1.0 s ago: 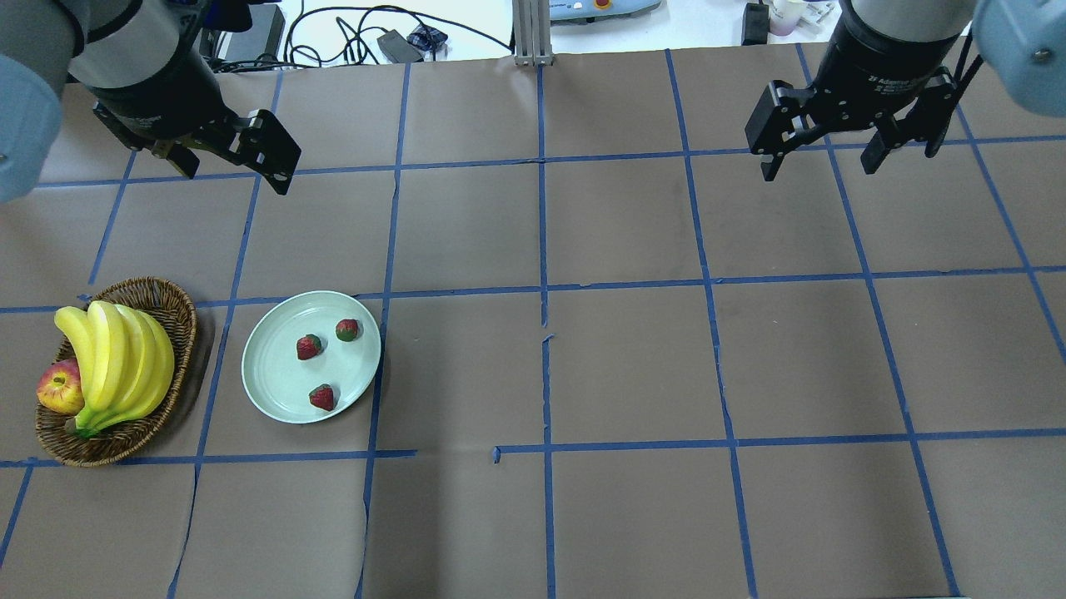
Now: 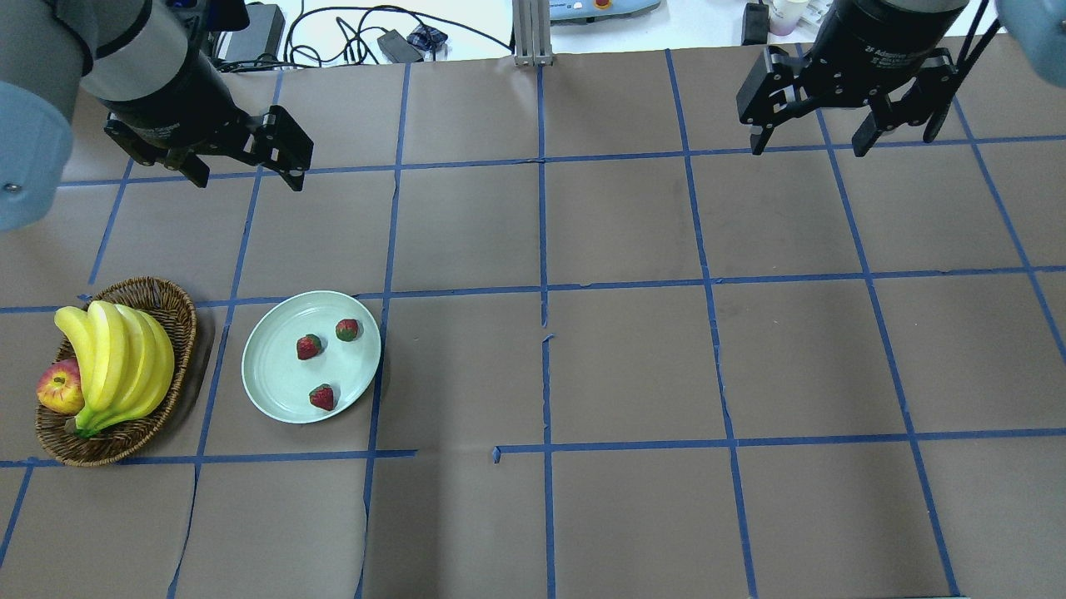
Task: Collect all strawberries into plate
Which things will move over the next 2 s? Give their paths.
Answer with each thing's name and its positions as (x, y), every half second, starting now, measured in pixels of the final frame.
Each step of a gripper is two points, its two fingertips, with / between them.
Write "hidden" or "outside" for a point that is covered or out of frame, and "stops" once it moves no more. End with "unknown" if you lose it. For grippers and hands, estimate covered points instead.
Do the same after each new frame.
robot's left gripper: (210, 180)/(298, 182) (209, 169)/(296, 168) (227, 160)/(313, 152) (248, 176)/(332, 170) (249, 176)/(333, 171)

